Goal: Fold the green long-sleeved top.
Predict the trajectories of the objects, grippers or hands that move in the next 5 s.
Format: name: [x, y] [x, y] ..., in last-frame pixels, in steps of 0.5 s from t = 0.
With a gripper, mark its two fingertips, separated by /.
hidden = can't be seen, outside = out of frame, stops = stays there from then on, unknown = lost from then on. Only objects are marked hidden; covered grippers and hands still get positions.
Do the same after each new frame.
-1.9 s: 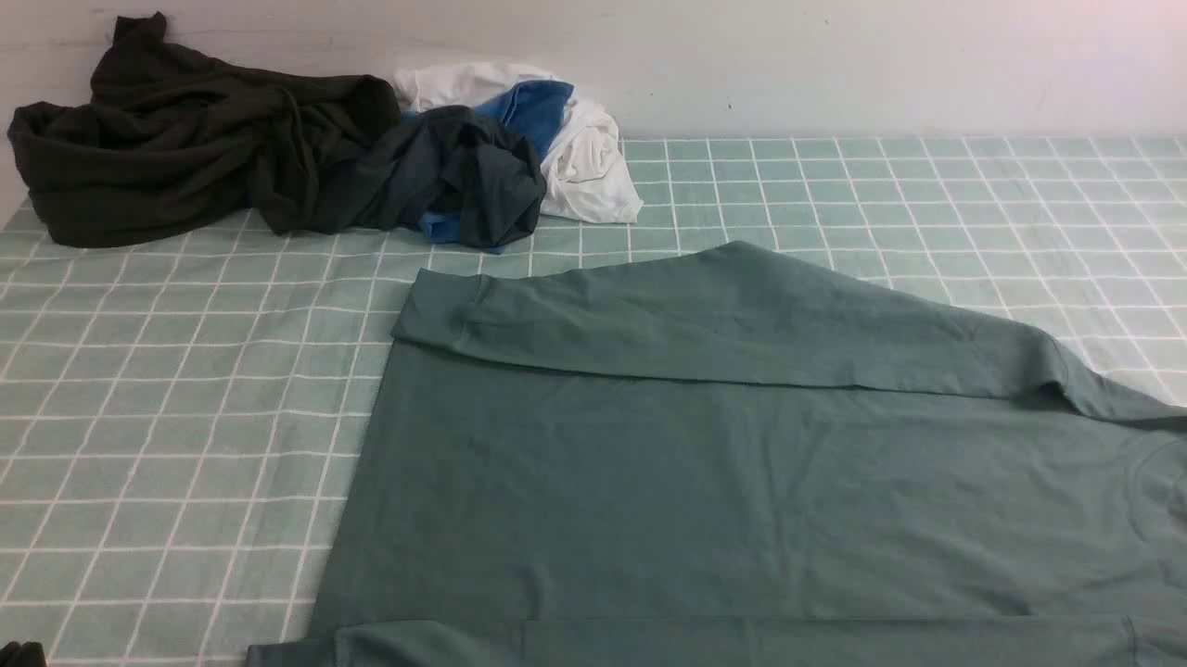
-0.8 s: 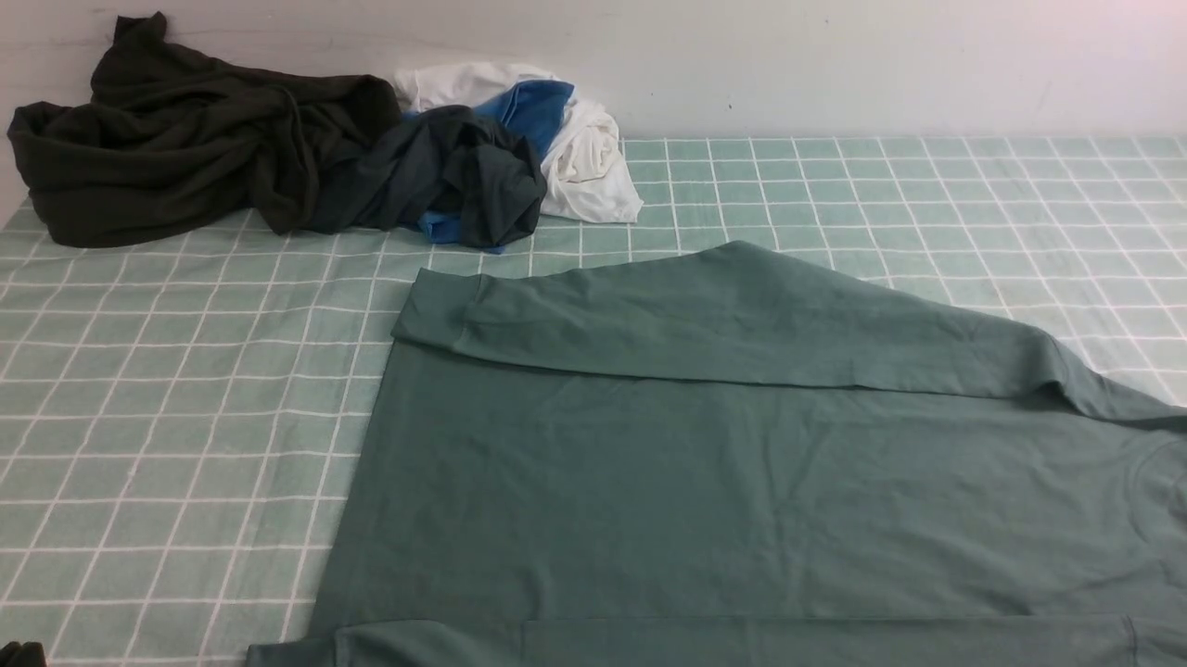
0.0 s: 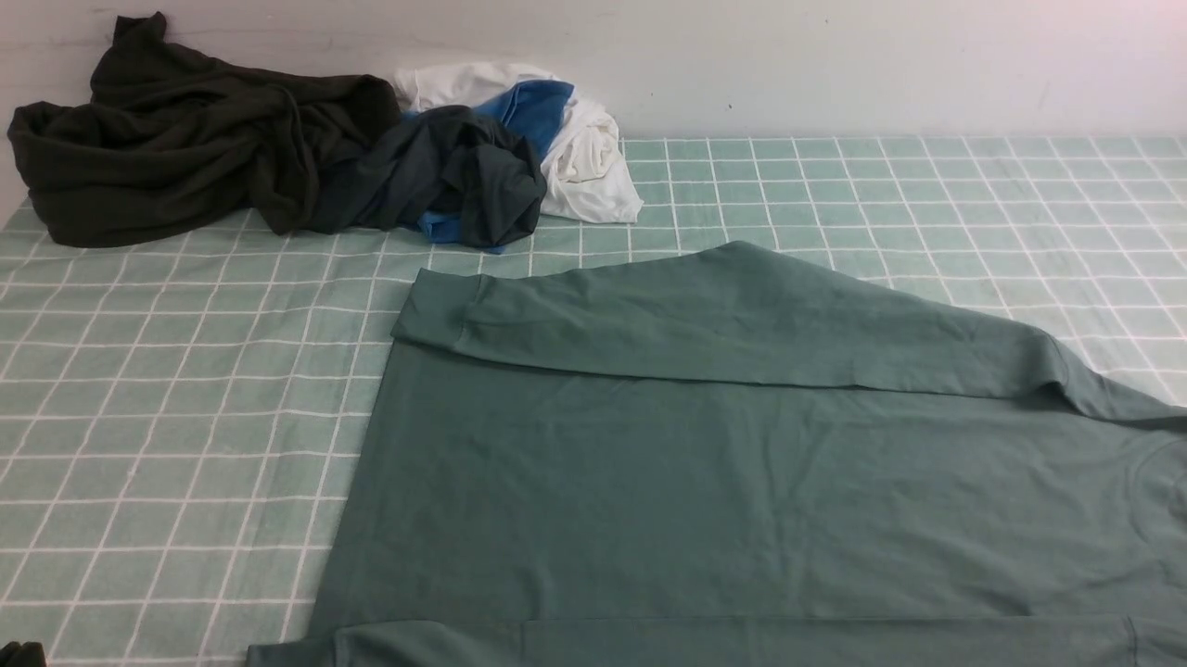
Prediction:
robot's left gripper: [30, 663]/[30, 663] [86, 661]/[86, 661] [137, 636]/[137, 636] [125, 536]/[125, 536] [273, 607]/[276, 611] [360, 622]/[381, 658] [370, 643]/[375, 650] [436, 418]/[436, 418] [463, 388]/[464, 389] [475, 395]/[476, 396] [480, 393]/[480, 394]
robot's right gripper: outside outside outside outside [1081, 612]/[1081, 612] [1025, 641]/[1025, 641] [1020, 621]/[1020, 621] [1088, 553]/[1088, 553] [1182, 615]/outside [1098, 643]/[1164, 645] outside

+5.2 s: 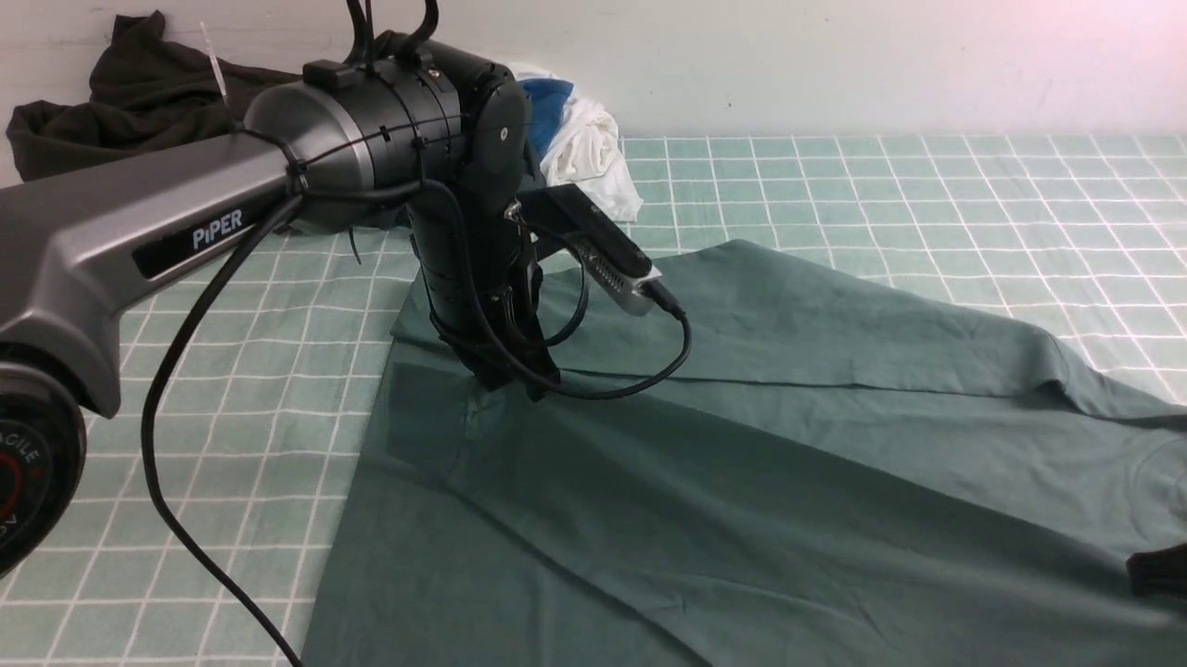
robot's left gripper: [494, 380]/[495, 382] [468, 313]/[510, 351] [393, 313]/[447, 319] [410, 330]/[429, 331] [423, 310]/[427, 310] [374, 357]/[378, 357] [319, 617]/[362, 629] outside outside outside outside
robot's right gripper: outside outside [1156, 496]/outside [1136, 501]/outside [1134, 495]/outside [1137, 502]/outside [1090, 525]/[1156, 525] outside/[1074, 647] outside/[1082, 646] outside/[1089, 640] outside/[1086, 635]

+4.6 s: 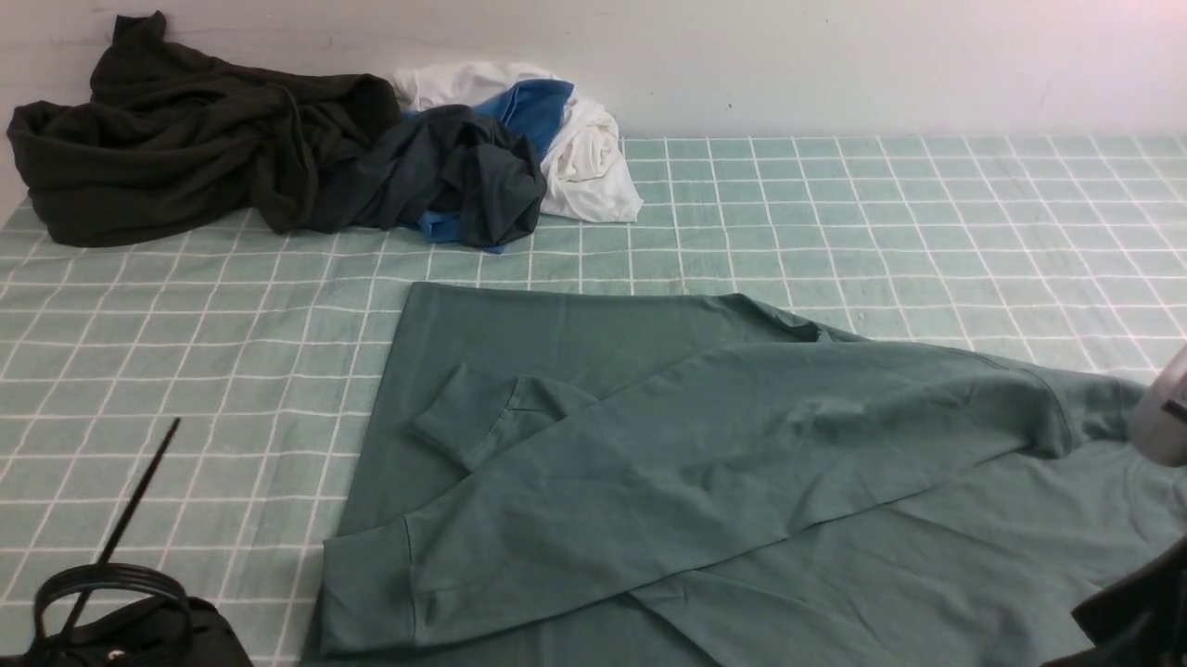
green long-sleeved top: [746, 498] [746, 498] [746, 498] [744, 500] [737, 506] [724, 513] [714, 519] [712, 501] [708, 443] [718, 423] [723, 427]
robot's left gripper: outside outside outside outside outside outside outside [251, 595]/[252, 597] [322, 284]/[323, 286] [357, 269]/[374, 284] [332, 215]/[366, 233]
robot's right gripper: outside/[1087, 637] outside/[1086, 635] outside/[1084, 631] outside/[1080, 607] outside outside outside [1048, 527]/[1049, 524] [1001, 301]/[1002, 299] [954, 296]/[986, 271] [843, 296]/[898, 282]

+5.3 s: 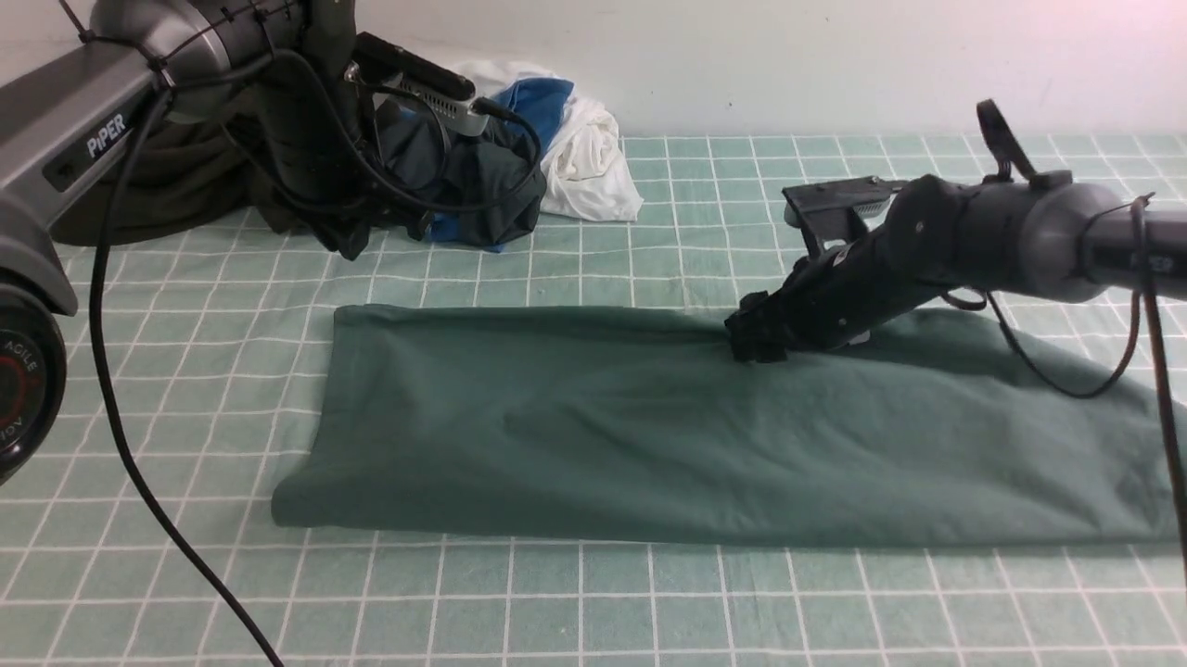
green long-sleeved top: [723, 428] [723, 428] [725, 429] [742, 425] [766, 417] [764, 411] [639, 419] [610, 435] stops
robot's left gripper: [346, 242]/[355, 246] [391, 323]/[394, 325] [346, 489]/[349, 490] [345, 488]/[347, 489] [339, 475]/[341, 476] [258, 284]/[261, 286] [126, 258]/[130, 260] outside outside outside outside
robot's right gripper: [740, 349]/[788, 341] [897, 208]/[952, 208] [1142, 401]/outside [1147, 495]/outside outside [1105, 226]/[1111, 225] [522, 303]/[527, 301] [427, 363]/[481, 338] [490, 410]/[529, 388] [623, 157]/[623, 157] [940, 327]/[940, 327]

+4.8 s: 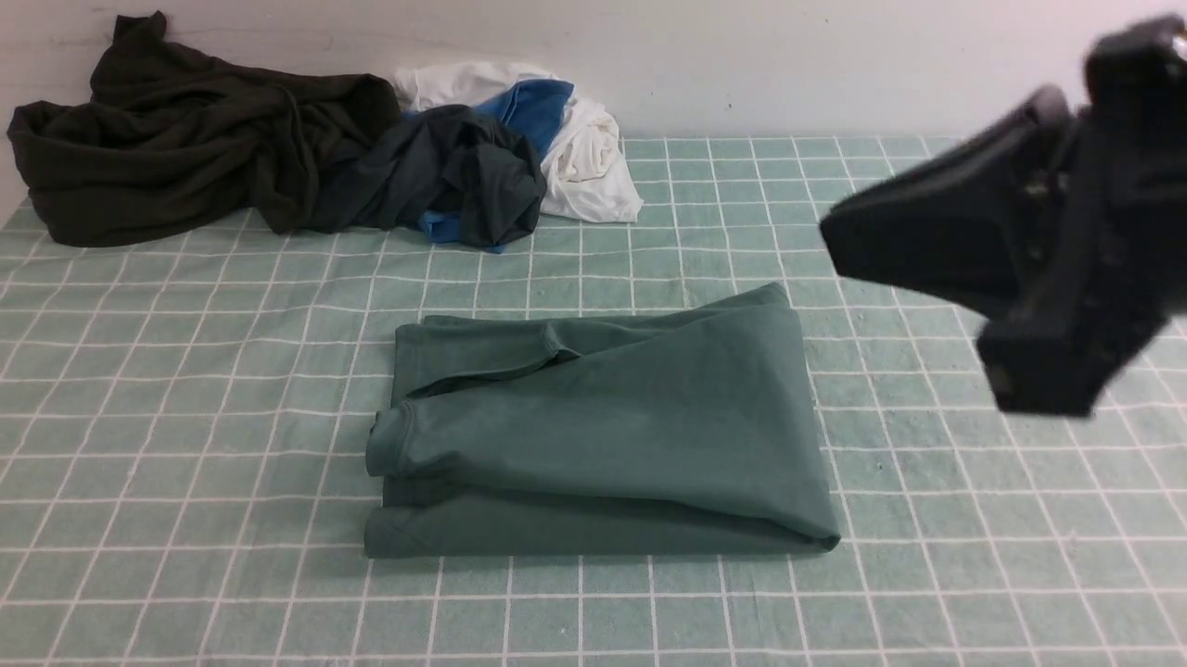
robot's left gripper: outside outside outside outside outside outside outside outside [2, 658]/[7, 658] stops
robot's right gripper: [846, 236]/[846, 236] [1089, 319]/[1089, 319] [1158, 382]/[1158, 382] outside outside stops

